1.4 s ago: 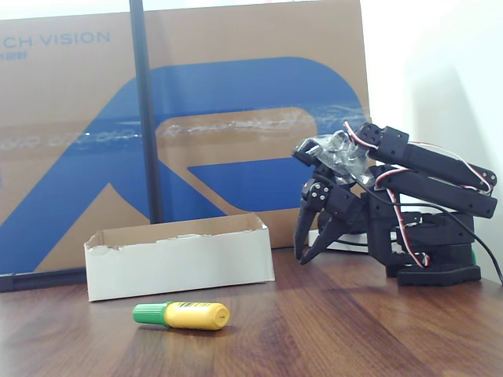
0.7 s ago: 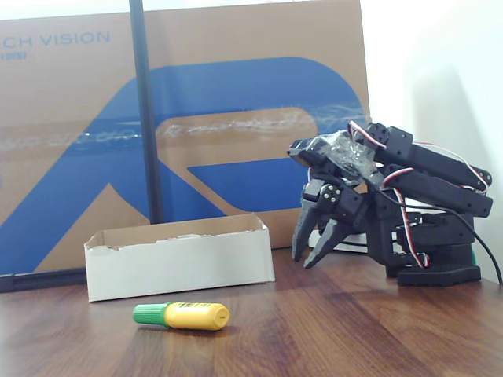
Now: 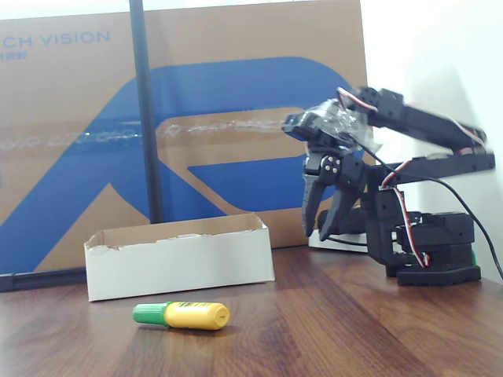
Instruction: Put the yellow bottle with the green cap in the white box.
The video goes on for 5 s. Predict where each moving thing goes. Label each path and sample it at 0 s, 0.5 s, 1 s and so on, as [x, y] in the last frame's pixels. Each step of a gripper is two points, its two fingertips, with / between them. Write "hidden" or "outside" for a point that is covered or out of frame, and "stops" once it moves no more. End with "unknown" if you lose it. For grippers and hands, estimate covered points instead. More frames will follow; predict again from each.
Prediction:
black robot gripper: [308, 236]/[322, 240] [285, 242]/[303, 244] [262, 247]/[283, 248] [239, 253]/[264, 251] [229, 266]/[258, 264] [220, 278]/[251, 274] [211, 283]/[242, 278] [202, 289]/[234, 282] [197, 302]/[230, 294] [196, 318]/[229, 308] [193, 324]/[228, 313]

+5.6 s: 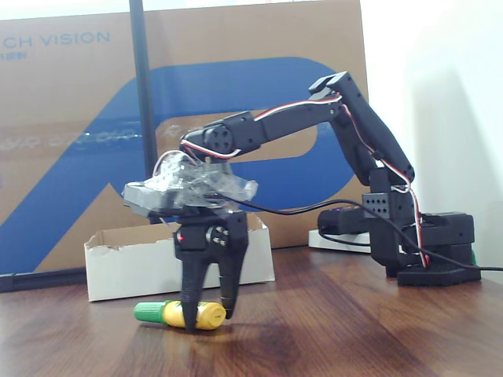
yellow bottle with green cap: [182, 314] [184, 312] [187, 309] [192, 297] [198, 285] [190, 260] [184, 230] [185, 206] [193, 208] [201, 202] [194, 205]
black robot gripper: [190, 331]/[228, 318] [180, 318]/[219, 308] [175, 308]/[212, 301] [190, 311]/[216, 306] [205, 314]/[220, 310] [192, 290]/[207, 289] [176, 259]/[192, 261] [169, 235]/[185, 238] [180, 233]/[194, 237] [190, 225]/[203, 229] [183, 227]/[195, 231]

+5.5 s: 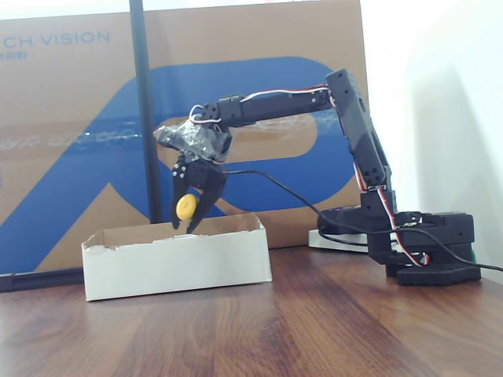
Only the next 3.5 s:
black robot gripper: [176, 229]/[188, 233] [184, 231]/[195, 235] [192, 234]/[202, 238] [224, 240]/[232, 244] [262, 248]/[268, 252] [299, 256]/[303, 260] [302, 261]/[306, 265] [304, 265]/[308, 270]

